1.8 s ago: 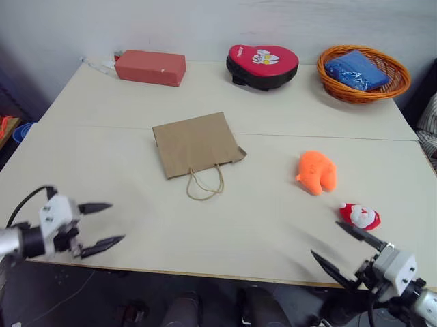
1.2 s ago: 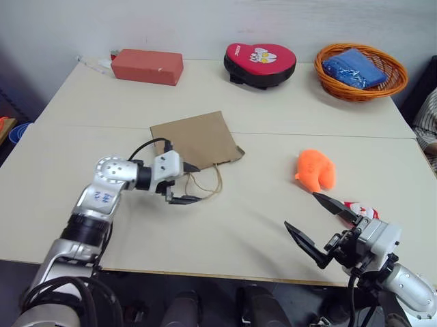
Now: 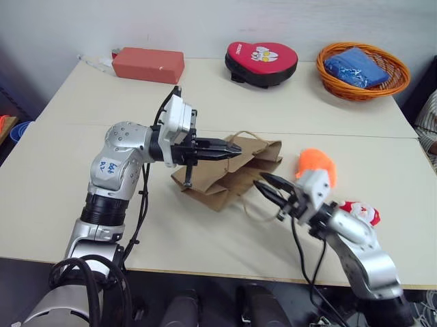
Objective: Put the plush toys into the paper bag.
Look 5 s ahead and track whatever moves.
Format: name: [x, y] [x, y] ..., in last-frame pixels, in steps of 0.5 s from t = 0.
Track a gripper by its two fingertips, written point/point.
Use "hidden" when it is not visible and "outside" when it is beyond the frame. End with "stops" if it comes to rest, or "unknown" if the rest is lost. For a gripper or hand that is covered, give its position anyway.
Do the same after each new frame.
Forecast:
brown paper bag: [227, 171] [222, 171] [224, 174] [226, 176] [220, 175] [214, 169] [215, 171] [223, 171] [226, 178] [229, 185] [231, 185]
left gripper: [241, 149]/[241, 153] [246, 157]/[246, 161] [253, 161]/[252, 164] [261, 156]/[260, 159] [255, 139]/[255, 142] [239, 109]/[240, 113] [237, 114]/[237, 118] [241, 129]/[241, 133] [246, 149]/[246, 153] [249, 163]/[249, 167] [249, 163]/[249, 167]
right gripper: [260, 174]/[253, 181] [257, 178]/[257, 181] [252, 175]/[251, 179] [227, 176]/[226, 181] [209, 178]/[208, 182] [205, 176]/[204, 181] [226, 176]/[223, 183] [335, 200]/[315, 215] [383, 200]/[355, 218] [353, 168]/[330, 180] [330, 155]/[321, 160]

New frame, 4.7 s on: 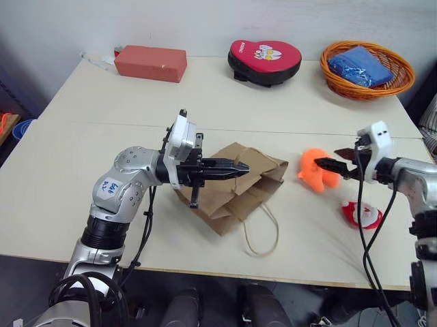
brown paper bag: [231, 187] [231, 184] [230, 179] [227, 177] [224, 177] [225, 177] [231, 178] [228, 179] [226, 179] [218, 178] [207, 178]
orange plush toy: [319, 169] [327, 168] [282, 198] [262, 195] [249, 189] [244, 186] [246, 190] [243, 190] [241, 189] [235, 188] [225, 186]
Santa plush toy: [362, 215] [364, 215] [364, 216] [362, 214] [359, 212] [361, 213] [368, 218] [363, 215] [358, 204] [312, 193] [244, 180]
left gripper: [249, 167]/[249, 170] [249, 161]/[249, 164] [255, 151]/[255, 155] [256, 147]/[256, 150] [256, 144]/[256, 147] [253, 142]/[253, 146] [247, 146]/[248, 150] [249, 147]/[249, 151] [249, 148]/[249, 151] [246, 146]/[246, 149] [244, 142]/[244, 146]
right gripper: [334, 151]/[314, 161] [328, 157]/[326, 160] [282, 184]/[279, 188] [265, 176]/[262, 181] [257, 165]/[253, 171] [296, 172]/[280, 182] [422, 206]/[391, 228] [391, 205]/[366, 227] [364, 201]/[354, 213] [309, 191]/[304, 199] [233, 176]/[230, 183]

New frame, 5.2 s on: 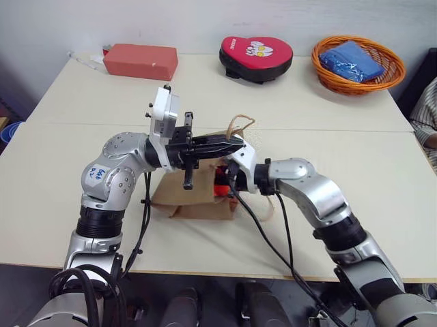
brown paper bag: [202, 178] [206, 177] [208, 176] [209, 176] [218, 172] [226, 159] [230, 151] [233, 151] [230, 150] [232, 159] [234, 169]
orange plush toy: [221, 185] [225, 185] [226, 183] [227, 182] [234, 175] [233, 164] [232, 158] [234, 158] [229, 156] hidden hidden
left gripper: [244, 141]/[244, 144] [240, 141]/[240, 144] [237, 141]/[237, 144] [239, 141]/[239, 145] [239, 139]/[239, 142] [232, 122]/[233, 129] [207, 107]/[216, 128] [185, 138]/[199, 168] [203, 150]/[225, 175] [206, 157]/[220, 172] [203, 165]/[206, 170]
right gripper: [202, 170]/[201, 177] [218, 169]/[215, 188] [261, 181]/[257, 198] [270, 201]/[269, 203] [270, 166]/[270, 168] [267, 143]/[267, 146] [278, 144]/[279, 148] [260, 178]/[260, 182] [231, 181]/[230, 185] [243, 182]/[243, 186] [266, 185]/[266, 188]

